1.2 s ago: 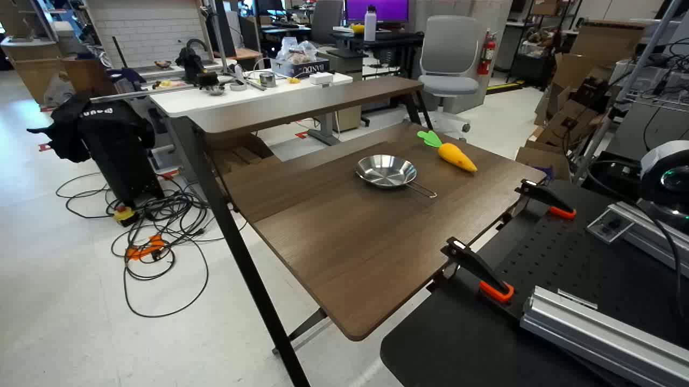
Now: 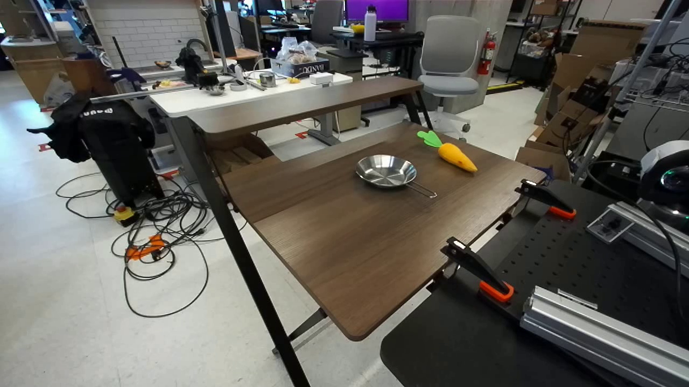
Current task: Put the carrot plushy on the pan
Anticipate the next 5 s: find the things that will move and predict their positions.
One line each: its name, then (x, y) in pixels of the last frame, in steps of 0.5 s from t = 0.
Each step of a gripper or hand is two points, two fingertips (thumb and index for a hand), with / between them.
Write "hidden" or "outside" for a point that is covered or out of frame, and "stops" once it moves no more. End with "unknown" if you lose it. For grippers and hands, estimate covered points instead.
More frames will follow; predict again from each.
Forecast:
orange carrot plushy: (450, 154) (450, 154) (450, 154) (450, 154) (450, 154) (449, 154) (449, 154) (445, 148) (437, 131) (415, 127) (402, 133)
human hand holding controller: outside (674, 31)/(666, 49) (641, 43)/(636, 59) (606, 56)/(603, 70) (580, 67)/(578, 80) (580, 71)/(577, 84) (579, 76)/(575, 88) (613, 46)/(607, 60) (619, 31)/(614, 45) (602, 31)/(596, 46) (587, 38)/(584, 55)
gripper: outside (590, 46)/(557, 53) (555, 92)/(524, 100) (521, 118)/(491, 127) (492, 132)/(465, 142) (469, 143)/(443, 155) (456, 155)/(442, 162) (450, 154)/(445, 156) (441, 139)/(437, 141) (418, 134)/(414, 136) (402, 140)/(398, 142)

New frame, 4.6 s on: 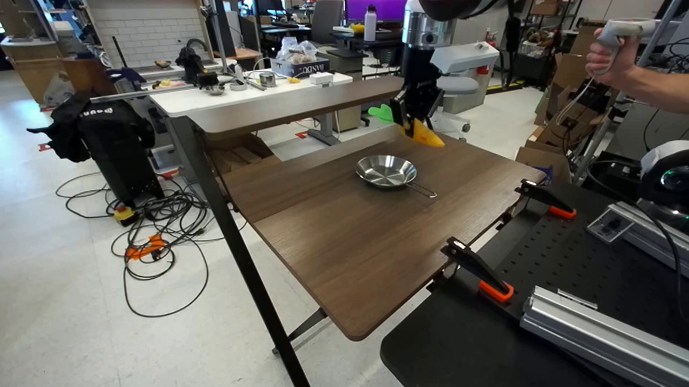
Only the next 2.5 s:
orange carrot plushy: (410, 127) (400, 135) (394, 159) (394, 164) stops
human hand holding controller: (598, 32)/(592, 46) (585, 39)/(582, 57) (594, 38)/(592, 56) (634, 14)/(631, 33) outside outside
gripper: (413, 135)/(409, 137) (402, 142)/(397, 144) (413, 142)/(394, 150) (423, 133)/(394, 144) (439, 112)/(409, 122) (468, 98)/(437, 109)

